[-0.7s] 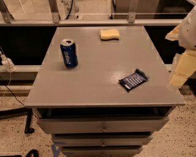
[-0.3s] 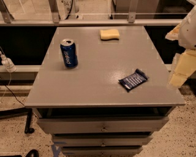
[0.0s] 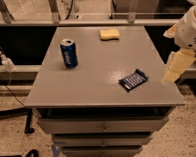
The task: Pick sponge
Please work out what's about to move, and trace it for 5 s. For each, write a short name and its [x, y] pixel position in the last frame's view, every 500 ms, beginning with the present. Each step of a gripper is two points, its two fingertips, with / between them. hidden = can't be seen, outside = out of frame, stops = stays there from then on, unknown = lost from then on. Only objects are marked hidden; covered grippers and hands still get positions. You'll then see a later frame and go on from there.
robot gripper: [164, 83]/[164, 35] [152, 71]/[158, 28] [141, 59]/[153, 22] [128, 52]/[145, 24] [124, 50]/[141, 25] [120, 50]/[138, 27] [113, 49]/[131, 30] [109, 46]/[127, 29] [107, 43]/[125, 28] [108, 41]/[124, 28] [110, 39]/[119, 30]

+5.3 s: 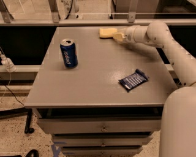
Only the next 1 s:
yellow sponge: [109, 33] [107, 32] [105, 29]
robot gripper: [113, 36]/[117, 31] [112, 35]/[116, 30] [110, 31]/[114, 26]

